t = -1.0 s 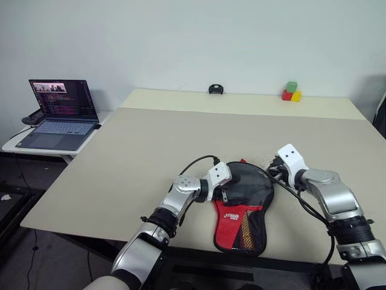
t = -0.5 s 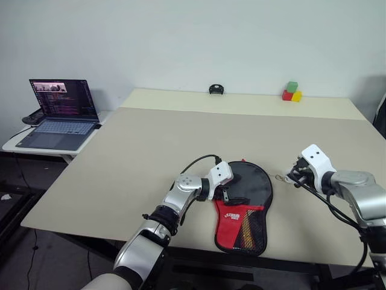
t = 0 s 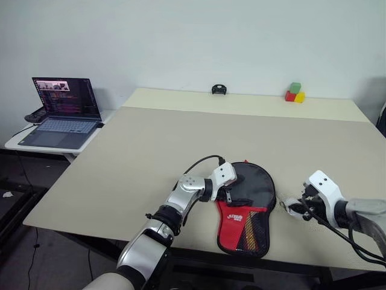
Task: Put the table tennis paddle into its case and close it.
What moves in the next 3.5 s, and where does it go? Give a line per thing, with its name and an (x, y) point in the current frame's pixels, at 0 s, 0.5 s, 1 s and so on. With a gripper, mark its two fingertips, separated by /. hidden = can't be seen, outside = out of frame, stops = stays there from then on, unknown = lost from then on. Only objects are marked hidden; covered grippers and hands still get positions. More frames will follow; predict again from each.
zipper pull with round white tag: (293, 208) (296, 227) (289, 248) (277, 267) (264, 279) (245, 277) (242, 277) (243, 273)
red and black paddle case: (247, 207) (250, 210) stops
left gripper: (244, 178)/(253, 202) (248, 179)/(257, 204) stops
right gripper: (289, 205)/(288, 207) (293, 225)/(291, 228) (286, 247)/(284, 249) (275, 268)/(273, 271) (265, 280)/(264, 285) (257, 270)/(264, 285) (280, 215)/(277, 229) (290, 175)/(281, 186)

